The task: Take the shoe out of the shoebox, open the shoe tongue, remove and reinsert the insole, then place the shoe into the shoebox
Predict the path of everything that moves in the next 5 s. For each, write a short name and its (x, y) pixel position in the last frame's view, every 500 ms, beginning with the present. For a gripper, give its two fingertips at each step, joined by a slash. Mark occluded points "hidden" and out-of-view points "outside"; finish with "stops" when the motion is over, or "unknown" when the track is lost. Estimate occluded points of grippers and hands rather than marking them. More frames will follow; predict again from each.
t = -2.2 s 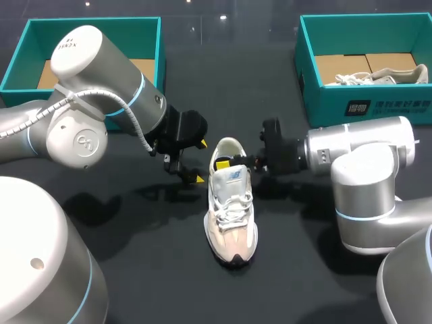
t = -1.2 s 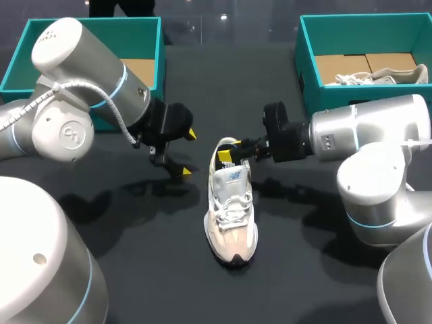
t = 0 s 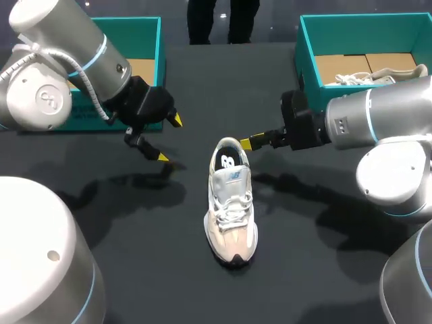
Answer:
robot's left gripper: (178, 129)/(167, 160) (168, 118)/(150, 148) (141, 101)/(120, 129) (126, 88)/(101, 116) stops
robot's right gripper: (240, 146)/(249, 142) (257, 135)/(266, 132) (268, 123)/(278, 120) (271, 123)/(271, 123) (270, 122)/(270, 122) (246, 132)/(246, 132) (235, 136)/(235, 136) (227, 151)/(227, 151) (228, 152)/(228, 152) (228, 158)/(228, 158) (227, 159)/(227, 159)

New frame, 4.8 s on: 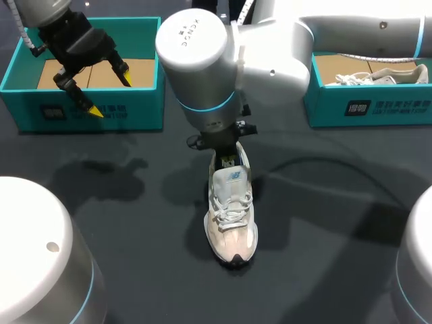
robot's right gripper: (228, 158)/(228, 158) (228, 163)/(228, 163) (230, 170)/(230, 170) (222, 166)/(222, 166) (227, 171)/(227, 171) (224, 167)/(224, 167) (226, 166)/(227, 166) (228, 174)/(228, 174) (227, 172)/(227, 172) (229, 183)/(229, 183) (220, 185)/(239, 182)

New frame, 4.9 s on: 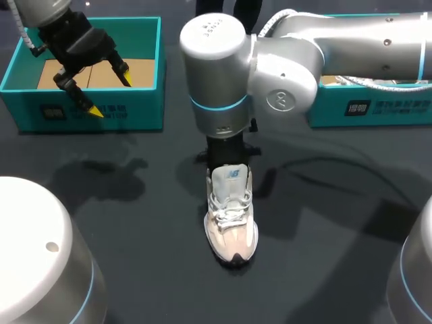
robot's right gripper: (222, 185)/(237, 184) (210, 185)/(246, 180) (211, 187)/(247, 182) (212, 189)/(249, 185) (213, 196)/(251, 193) (212, 197)/(252, 193) (213, 211)/(251, 207) (226, 209)/(243, 207) (226, 199)/(242, 197) (228, 191)/(241, 189) (227, 188)/(238, 187)

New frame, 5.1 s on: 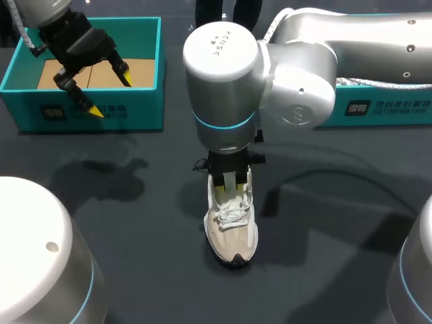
robot's right gripper: (224, 188)/(235, 187) (226, 186)/(236, 185) (222, 179)/(233, 177) (221, 170)/(240, 161) (218, 170)/(241, 140) (225, 167)/(237, 132) (229, 161)/(232, 125) (230, 157)/(230, 124) (230, 156)/(229, 125) (228, 161)/(228, 132) (228, 165)/(228, 137)

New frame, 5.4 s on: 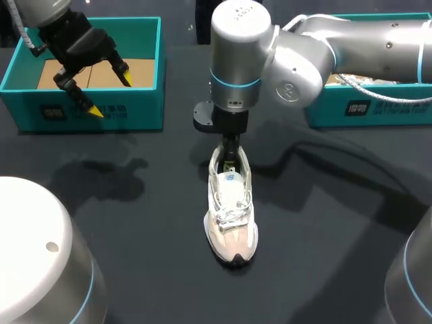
white and beige sneaker: (231, 202) (231, 202) (248, 198) (279, 169) (286, 165) (304, 139) (321, 112) (337, 75) (357, 43) (382, 30) (407, 17)
robot's right gripper: (229, 164)/(229, 145) (229, 159)/(229, 154) (242, 148)/(242, 142) (269, 117)/(268, 111) (276, 110)/(275, 104) (296, 80)/(295, 74) (318, 49)/(317, 43) (331, 27)/(331, 21) outside outside outside

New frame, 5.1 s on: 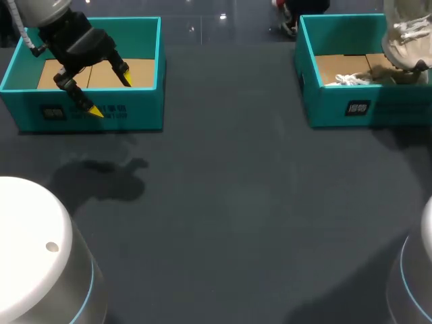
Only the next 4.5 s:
white and beige sneaker: (412, 15) (408, 18) (395, 6) (390, 2) (391, 7) (390, 11) (385, 17) (379, 24) (375, 28) (373, 34)
robot's right gripper: outside outside outside outside outside outside outside outside (425, 29)/(431, 29) (423, 35)/(429, 35)

